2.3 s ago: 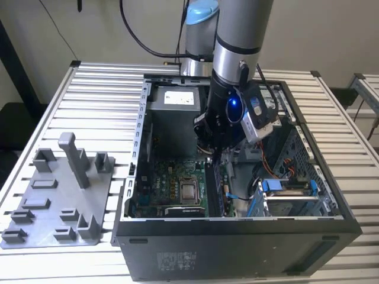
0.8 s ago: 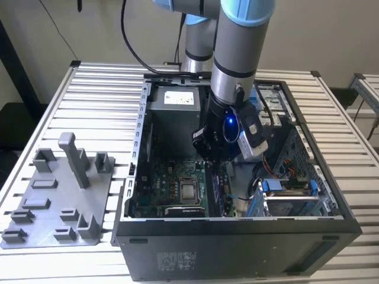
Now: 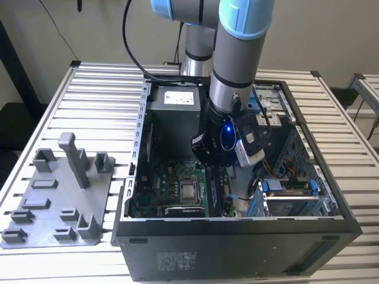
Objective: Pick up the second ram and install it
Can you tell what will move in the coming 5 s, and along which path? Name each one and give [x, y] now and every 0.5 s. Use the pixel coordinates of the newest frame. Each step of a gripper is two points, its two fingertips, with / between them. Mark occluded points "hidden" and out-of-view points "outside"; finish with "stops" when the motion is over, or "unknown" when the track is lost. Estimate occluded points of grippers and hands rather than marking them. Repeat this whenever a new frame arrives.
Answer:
RAM stick: [215, 177] [215, 179] [215, 180] [214, 182] [214, 183] [214, 184] stops
black two-finger gripper: [213, 174]/[217, 174] [212, 175]/[217, 175] [212, 177]/[216, 177] [212, 178]/[216, 178] [212, 180]/[216, 180] [211, 181]/[216, 181] stops

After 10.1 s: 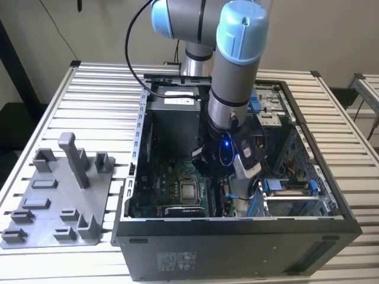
black two-finger gripper: [212, 186]/[216, 186] [209, 183]/[219, 183] [209, 176]/[222, 176] [211, 169]/[223, 169] [214, 169]/[220, 169] stops

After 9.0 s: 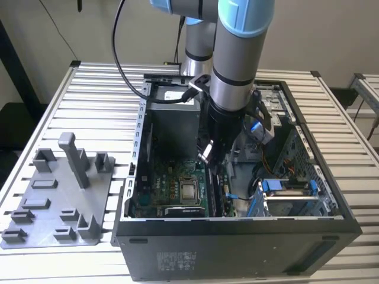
black two-finger gripper: [215, 174]/[217, 172] [215, 175]/[217, 173] [215, 176]/[217, 174] [215, 177]/[217, 174] [215, 177]/[217, 175] [215, 178]/[217, 175] [216, 178]/[217, 176] [216, 179]/[216, 176] [216, 179]/[216, 177] [215, 180]/[216, 178] [215, 182]/[216, 180]

